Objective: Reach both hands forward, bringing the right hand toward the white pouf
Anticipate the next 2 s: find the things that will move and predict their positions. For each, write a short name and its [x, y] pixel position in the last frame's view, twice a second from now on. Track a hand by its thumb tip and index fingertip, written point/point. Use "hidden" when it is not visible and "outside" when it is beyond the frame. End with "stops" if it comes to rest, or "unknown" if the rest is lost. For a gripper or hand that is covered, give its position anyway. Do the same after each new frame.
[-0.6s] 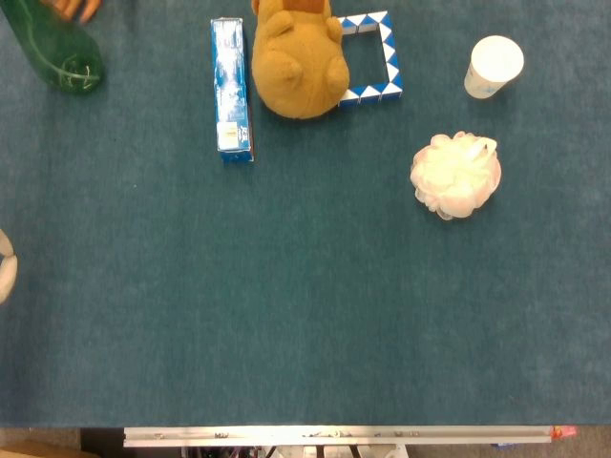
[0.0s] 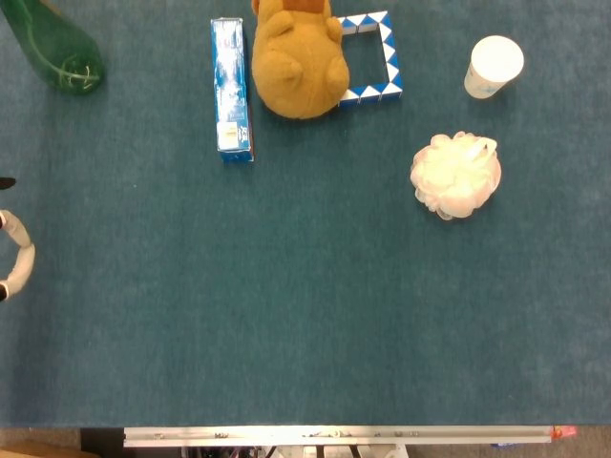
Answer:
left robot hand: [31, 246]/[27, 242] [29, 239]/[25, 237] [81, 237]/[78, 234] [140, 256]/[136, 254] [158, 270]/[155, 269]
right robot hand: outside outside [576, 232]/[576, 226] [458, 257]/[458, 253] [432, 275]/[432, 271]

